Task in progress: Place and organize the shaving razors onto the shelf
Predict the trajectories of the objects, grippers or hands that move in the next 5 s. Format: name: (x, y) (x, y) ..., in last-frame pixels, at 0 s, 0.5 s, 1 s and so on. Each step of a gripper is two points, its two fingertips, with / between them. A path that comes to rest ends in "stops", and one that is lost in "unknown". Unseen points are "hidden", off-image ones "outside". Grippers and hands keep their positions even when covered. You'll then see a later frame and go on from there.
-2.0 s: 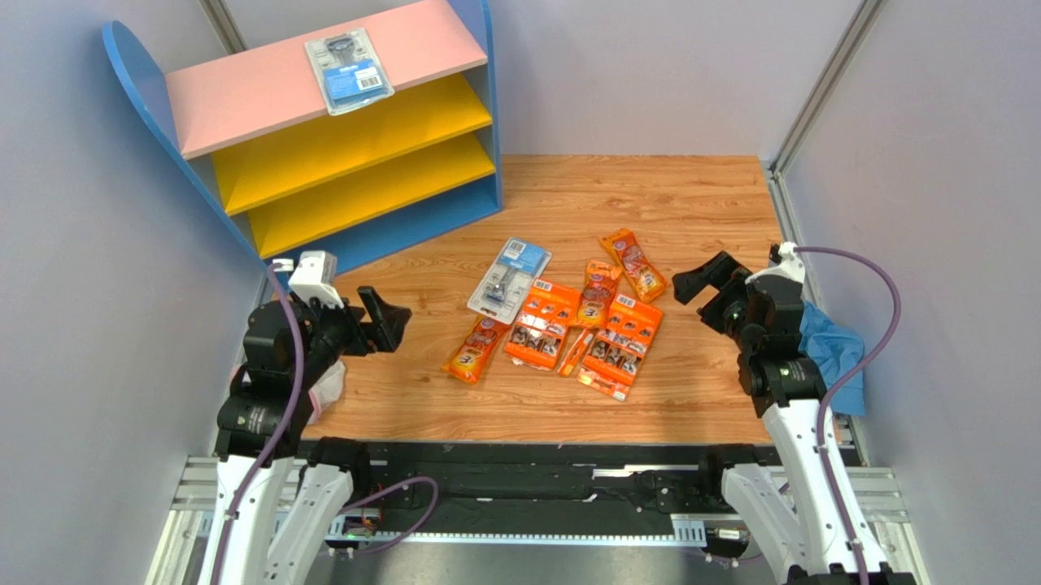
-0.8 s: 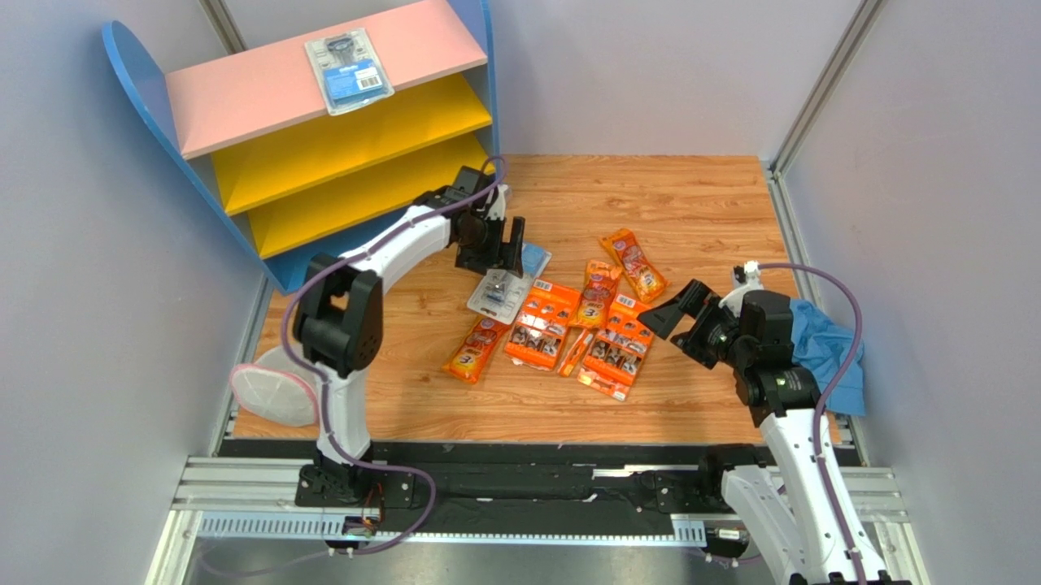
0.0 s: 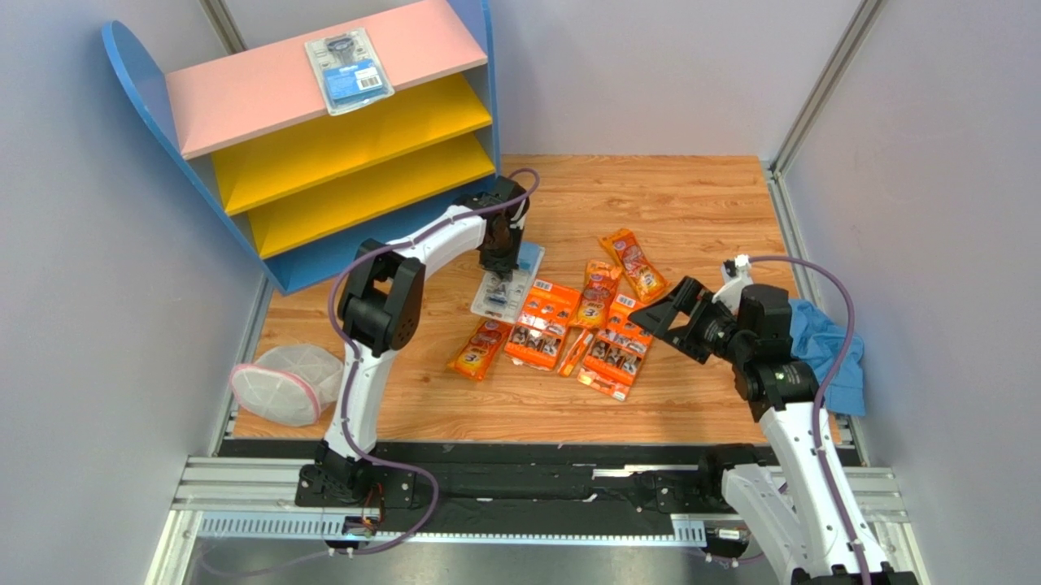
clear and blue razor blister pack: (507, 281) (499, 263) (511, 286) (525, 290) (531, 306) (525, 323) (521, 325) (532, 303) (540, 276) (532, 268) (525, 265)
robot's left gripper: (508, 279)/(508, 279) (500, 260)/(500, 260) (509, 285)/(509, 285) (508, 291)/(509, 291) (489, 309)/(515, 304) (511, 318)/(528, 319) (516, 321)/(517, 321) (501, 314)/(517, 321) (499, 324)/(512, 327) (509, 318)/(509, 318) (504, 319)/(504, 319)
robot's right gripper: (630, 316)/(659, 333) (582, 326)/(614, 332) (525, 314)/(560, 315) (507, 310)/(510, 311) (540, 326)/(543, 326) (526, 351)/(528, 351) (519, 364)/(528, 359) (526, 336)/(528, 335) (524, 298)/(526, 298) (517, 297)/(518, 297) (536, 304)/(559, 308)

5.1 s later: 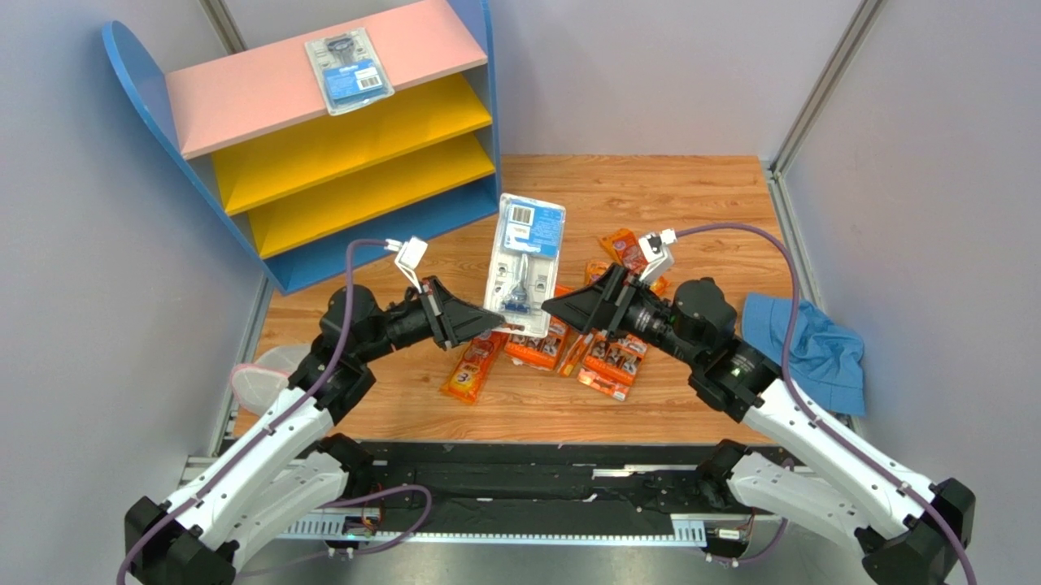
clear and blue razor blister pack: (524, 265) (504, 200) (443, 70) (400, 7) (300, 9) (357, 14) (388, 3) (396, 14) (403, 25) (408, 30) (415, 32)
robot's left gripper: (503, 317)/(503, 317) (487, 263)/(487, 263) (437, 145)/(437, 145) (405, 67)/(405, 67) (301, 62)/(301, 62) (372, 58)/(372, 58) (388, 20)/(388, 20) (402, 45)/(402, 45) (404, 50)/(407, 40) (405, 52)/(415, 18) (415, 52)/(427, 17)
robot's right gripper: (544, 304)/(567, 308) (579, 331)/(605, 334) (586, 361)/(615, 366) (586, 364)/(616, 369) (580, 370)/(611, 374) (578, 377)/(609, 382) (579, 379)/(610, 383) (581, 379)/(612, 383) (584, 380)/(614, 384) stops

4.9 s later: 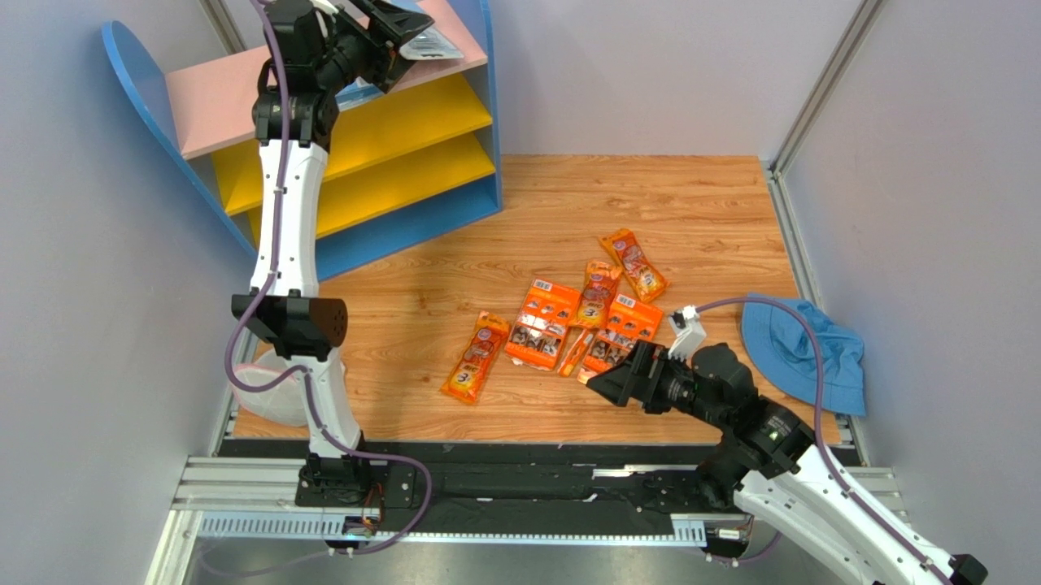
clear and blue razor blister pack: (415, 31) (415, 36) (417, 41) (418, 41) (418, 42) (418, 44) (416, 46) (418, 55) (418, 55) (410, 57) (419, 56)
robot's left gripper: (416, 52)/(428, 17) (420, 62)/(435, 28) (420, 68)/(435, 34) (421, 71)/(438, 38) (425, 74)/(441, 42) (427, 74)/(443, 42) (429, 78)/(447, 49) (423, 87)/(443, 61) (425, 97)/(446, 72) (432, 111)/(432, 111) (454, 124)/(454, 124)
robot's right gripper: (588, 384)/(619, 388) (583, 373)/(616, 376) (503, 210)/(531, 215) (450, 98)/(454, 105) (450, 92)/(451, 98) (460, 84)/(461, 89) (465, 74)/(465, 80) (465, 74)/(465, 81) (462, 71)/(462, 79) (445, 76)/(448, 94) (455, 90)/(461, 116)

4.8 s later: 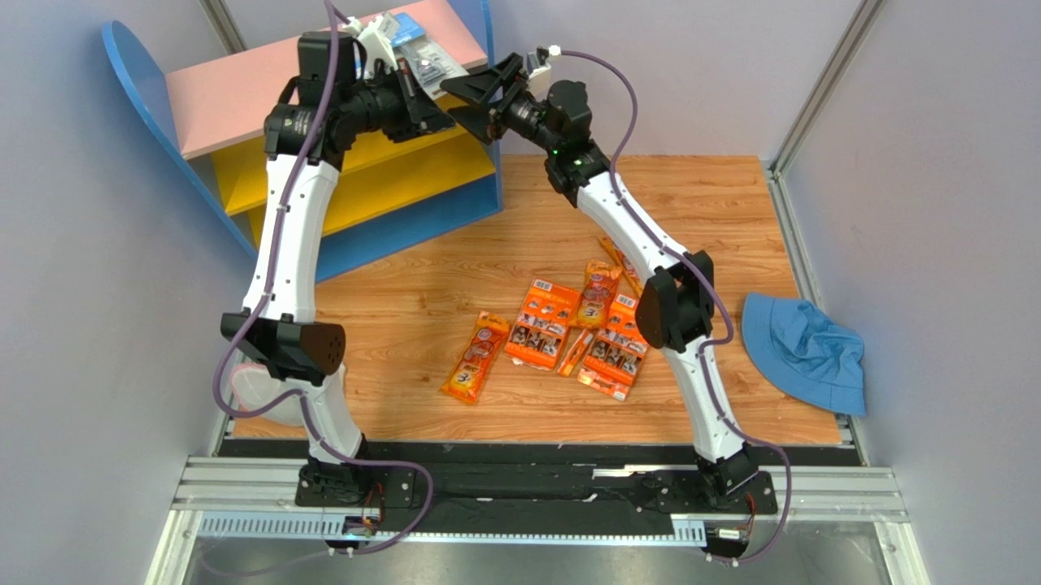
narrow orange razor pouch: (475, 357) (475, 357) (475, 357) (475, 357) (475, 357) (475, 357) (475, 357) (475, 350) (483, 340) (499, 341) (508, 342)
robot's left gripper: (453, 121)/(453, 121) (442, 115)/(442, 115) (430, 106)/(430, 106) (431, 94)/(431, 94) (451, 162)/(471, 162) (433, 301)/(471, 301) (453, 345)/(493, 350) (463, 356)/(484, 360) (479, 346)/(479, 346) (504, 346)/(504, 346) (509, 349)/(509, 349)
robot's right gripper: (448, 81)/(453, 106) (490, 94)/(496, 119) (523, 109)/(530, 127) (527, 155)/(539, 171) (536, 222)/(554, 232) (565, 320)/(591, 328) (571, 341)/(598, 348) (573, 355)/(599, 363) (541, 394)/(574, 397) (499, 370)/(529, 372) (492, 368)/(498, 369)

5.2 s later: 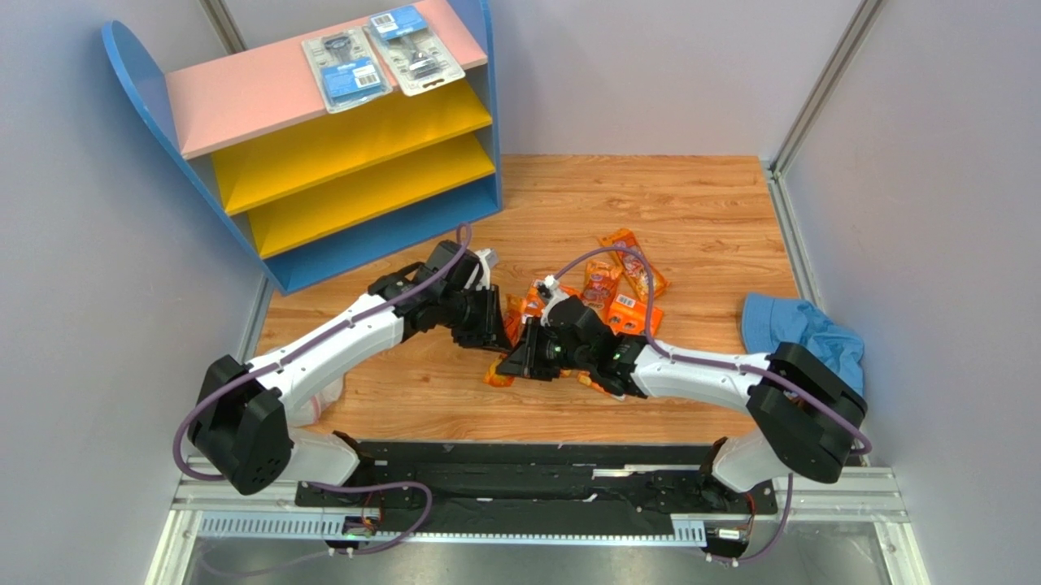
narrow orange razor pouch: (511, 341) (530, 338) (538, 314) (540, 315) (537, 318) (533, 314) (523, 276) (495, 225) (473, 195) (465, 188) (443, 197)
robot's left gripper: (504, 349)/(511, 348) (490, 349)/(515, 349) (514, 362)/(529, 363) (525, 362)/(531, 362) (525, 365)/(525, 365) (524, 362)/(524, 362) (527, 328)/(527, 328) (497, 263)/(497, 263) (484, 239)/(484, 239) (479, 234)/(479, 234) (443, 250)/(443, 250)
robot's right gripper: (498, 370)/(500, 370) (525, 366)/(527, 366) (527, 351)/(529, 351) (526, 354)/(527, 354) (523, 354)/(525, 354) (529, 336)/(552, 337) (566, 341)/(589, 339) (578, 364)/(603, 364) (579, 368)/(605, 369) stops

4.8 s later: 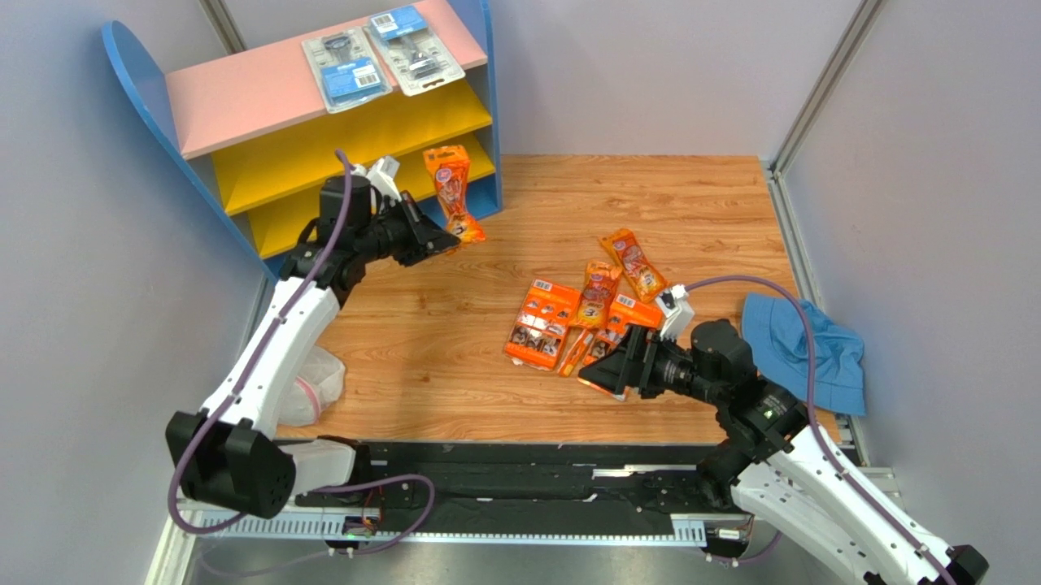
narrow orange razor pouch: (452, 193) (425, 205) (402, 188) (353, 85) (275, 41) (280, 45) (281, 68) (283, 80) (277, 87) stops
robot's left gripper: (457, 242)/(457, 242) (428, 255)/(428, 255) (404, 244)/(404, 244) (364, 144)/(364, 144) (297, 95)/(297, 95) (305, 95)/(305, 95) (307, 105)/(310, 100) (305, 108)/(306, 107) (301, 110)/(301, 110) (299, 106)/(299, 106) (291, 106)/(291, 106)
robot's right gripper: (580, 373)/(606, 374) (580, 375)/(605, 377) (578, 377)/(603, 380) (577, 377)/(602, 381) (576, 379)/(601, 382) (579, 390)/(604, 394) (580, 392)/(605, 396) (581, 393)/(606, 398) (581, 395)/(606, 401) (575, 402)/(600, 407) (570, 407)/(597, 413)

